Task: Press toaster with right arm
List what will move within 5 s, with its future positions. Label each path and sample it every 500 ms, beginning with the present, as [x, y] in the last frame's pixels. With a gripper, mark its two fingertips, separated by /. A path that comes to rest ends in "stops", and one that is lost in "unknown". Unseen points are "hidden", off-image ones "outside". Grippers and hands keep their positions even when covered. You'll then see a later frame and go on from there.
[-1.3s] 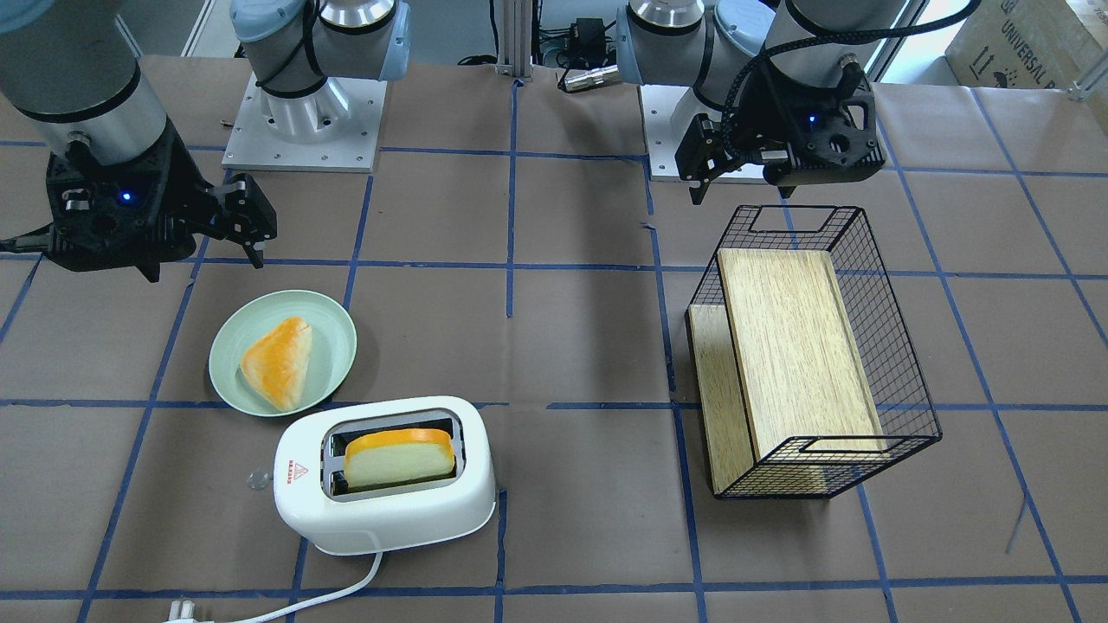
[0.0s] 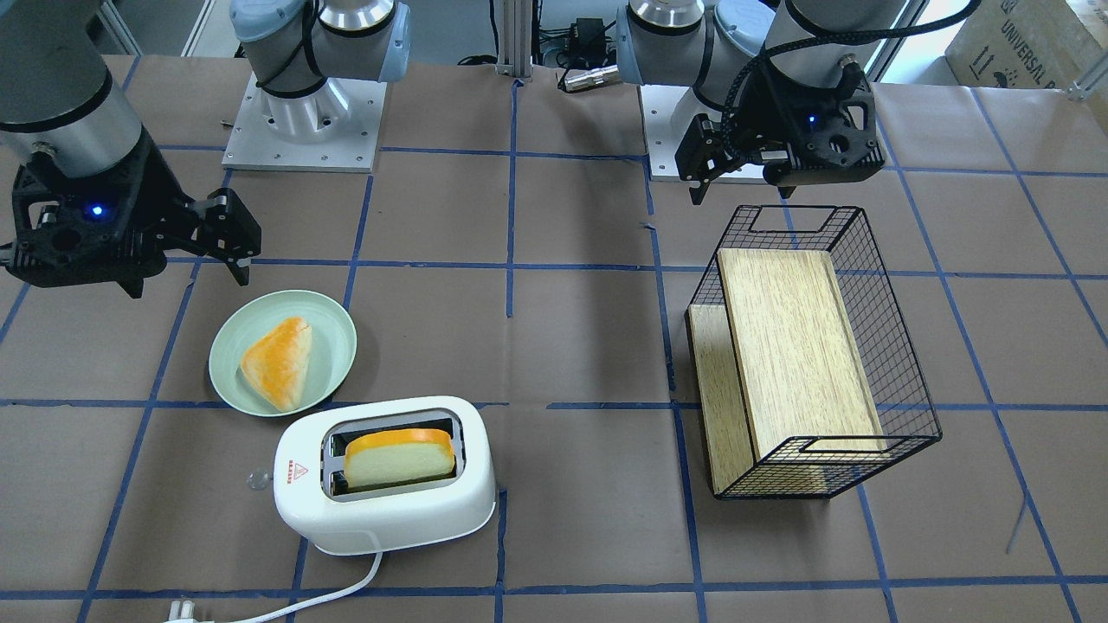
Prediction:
left gripper: [135, 296]/[242, 284] [144, 289]/[245, 279] [153, 282]/[248, 274] [160, 306]/[238, 299] [167, 365]/[214, 356] [173, 424]/[190, 413] [206, 464]/[211, 453] [244, 487]/[246, 476] [252, 487]/[254, 477] [261, 488]/[262, 478] [268, 488]/[270, 480]

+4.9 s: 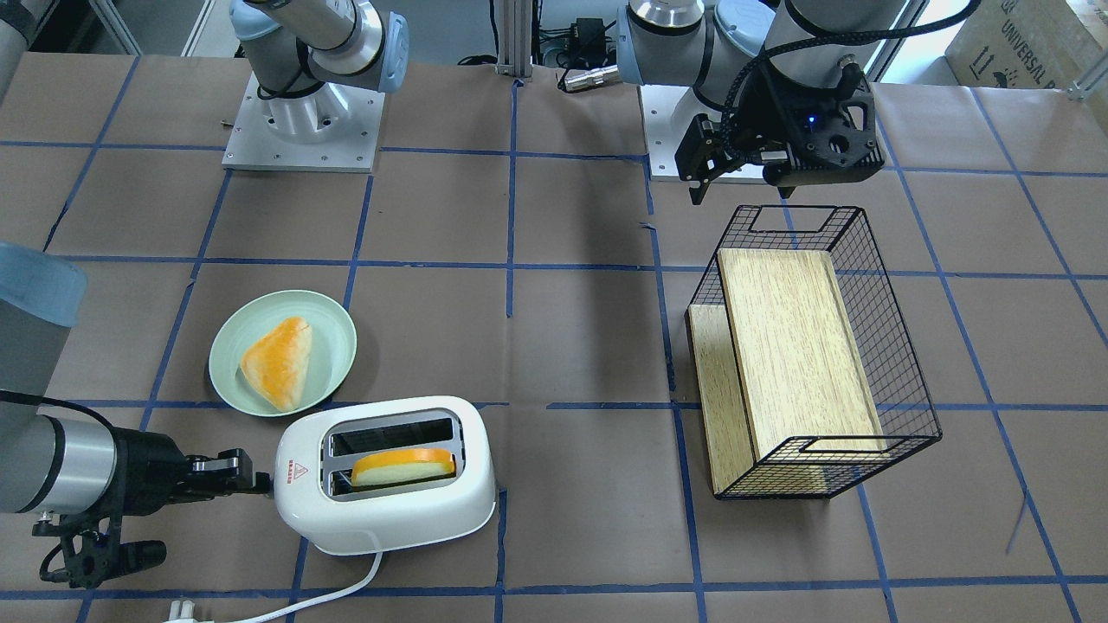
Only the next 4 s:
left gripper: [268, 488]/[270, 479] [269, 490]/[271, 481] [269, 492]/[271, 483] [238, 495]/[240, 485] [178, 459]/[218, 445] [100, 400]/[202, 378] [111, 339]/[217, 322] [127, 278]/[235, 266] [137, 242]/[246, 234]

